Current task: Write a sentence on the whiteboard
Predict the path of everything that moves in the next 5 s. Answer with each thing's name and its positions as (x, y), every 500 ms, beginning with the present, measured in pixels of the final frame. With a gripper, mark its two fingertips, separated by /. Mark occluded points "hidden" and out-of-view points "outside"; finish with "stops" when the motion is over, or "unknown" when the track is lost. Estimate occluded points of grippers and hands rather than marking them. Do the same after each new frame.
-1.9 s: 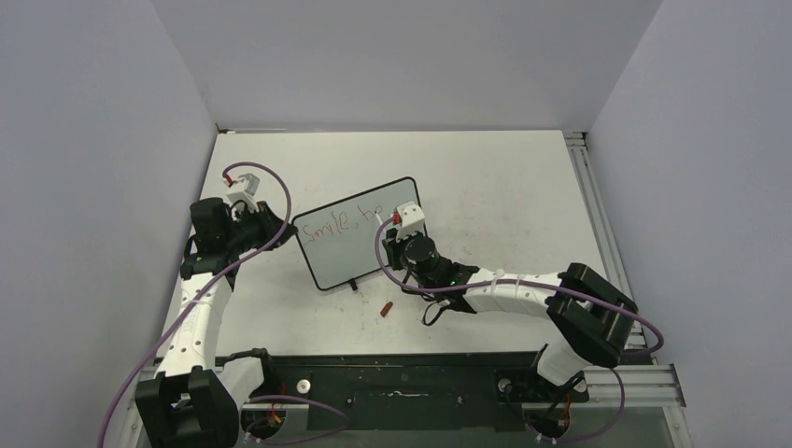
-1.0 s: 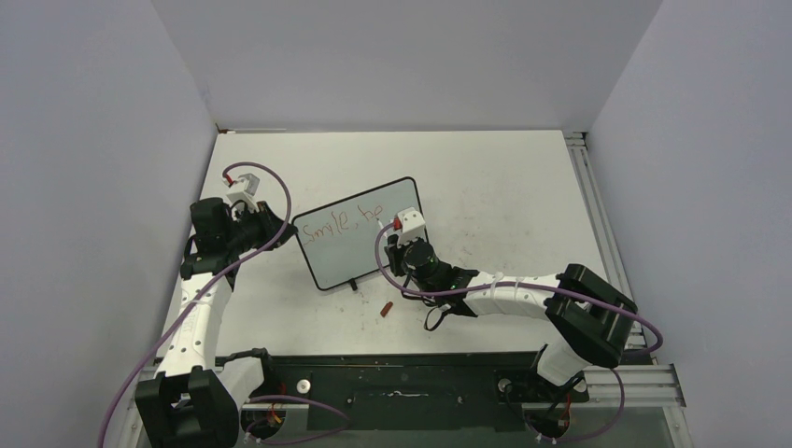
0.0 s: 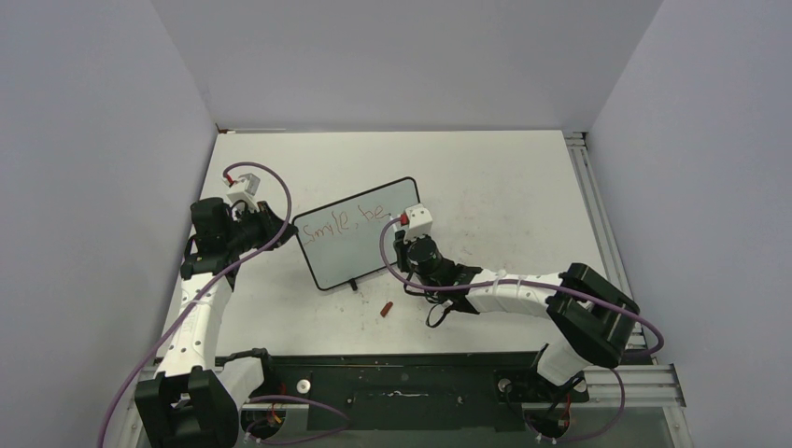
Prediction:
white marker with red tip: (396, 233) (403, 222) (373, 251) (352, 271) stops
robot's right gripper: (397, 243)/(403, 241) (403, 234)/(409, 232) (370, 278)/(374, 274) (356, 282)/(361, 278) (354, 279)/(358, 275) (353, 279)/(358, 276) (352, 280)/(357, 277) (354, 283)/(358, 279) (358, 283)/(363, 279) (355, 277)/(360, 274) (355, 277)/(360, 274)

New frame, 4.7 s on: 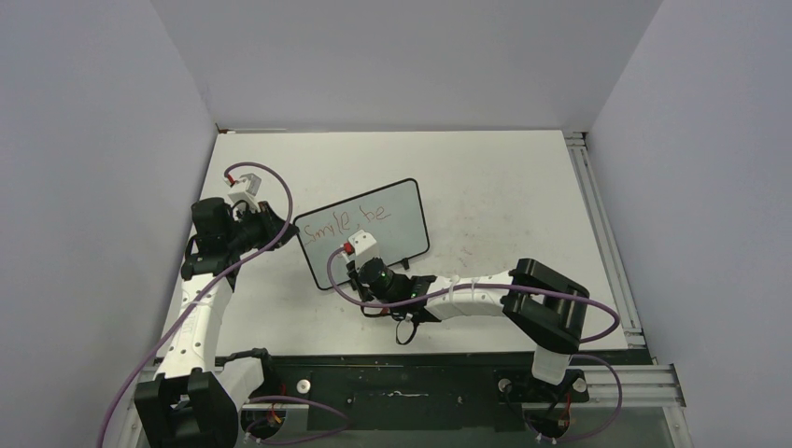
robot's right gripper: (355, 277)/(360, 273) (358, 280)/(363, 277) (359, 287)/(364, 284) (359, 295)/(363, 291) (352, 291)/(357, 288) (351, 291)/(356, 287) (358, 281)/(363, 277) stops

